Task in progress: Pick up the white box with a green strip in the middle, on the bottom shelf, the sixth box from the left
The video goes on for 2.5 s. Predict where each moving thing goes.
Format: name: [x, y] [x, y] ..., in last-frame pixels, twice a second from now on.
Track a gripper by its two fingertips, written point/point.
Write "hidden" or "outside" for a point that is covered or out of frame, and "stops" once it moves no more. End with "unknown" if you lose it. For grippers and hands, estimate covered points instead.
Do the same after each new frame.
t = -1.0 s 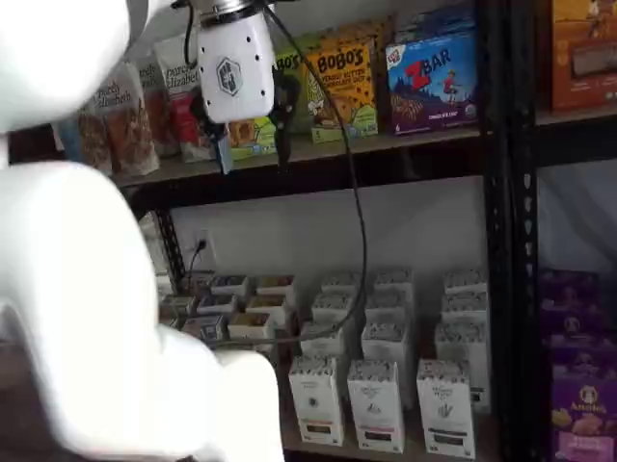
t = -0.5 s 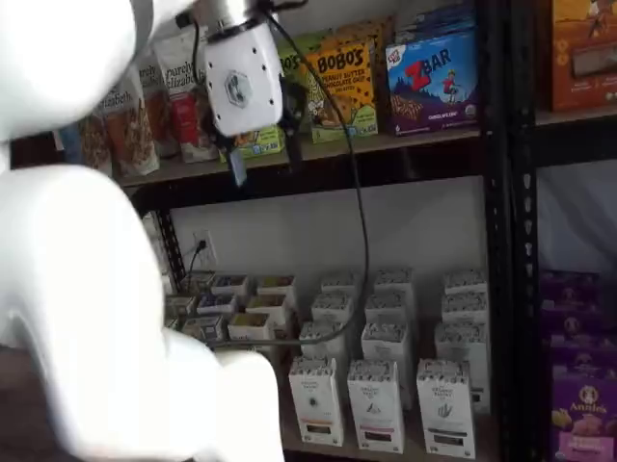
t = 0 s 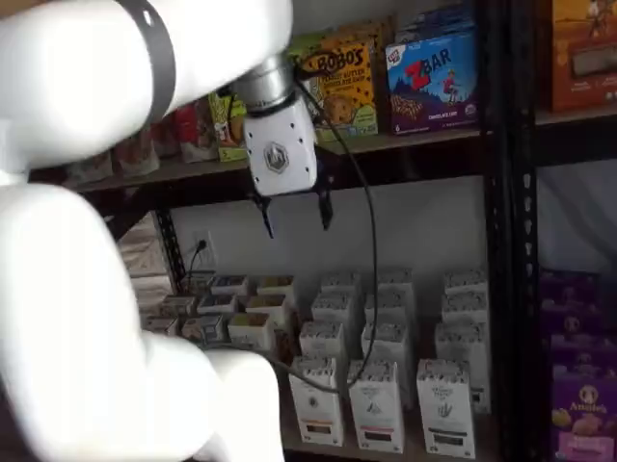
gripper: [277, 229]/[325, 222] [309, 287]/[356, 284] [327, 317]/[371, 314] [338, 336]/[379, 335] [349, 350]/[388, 347] [366, 357]/[404, 356]

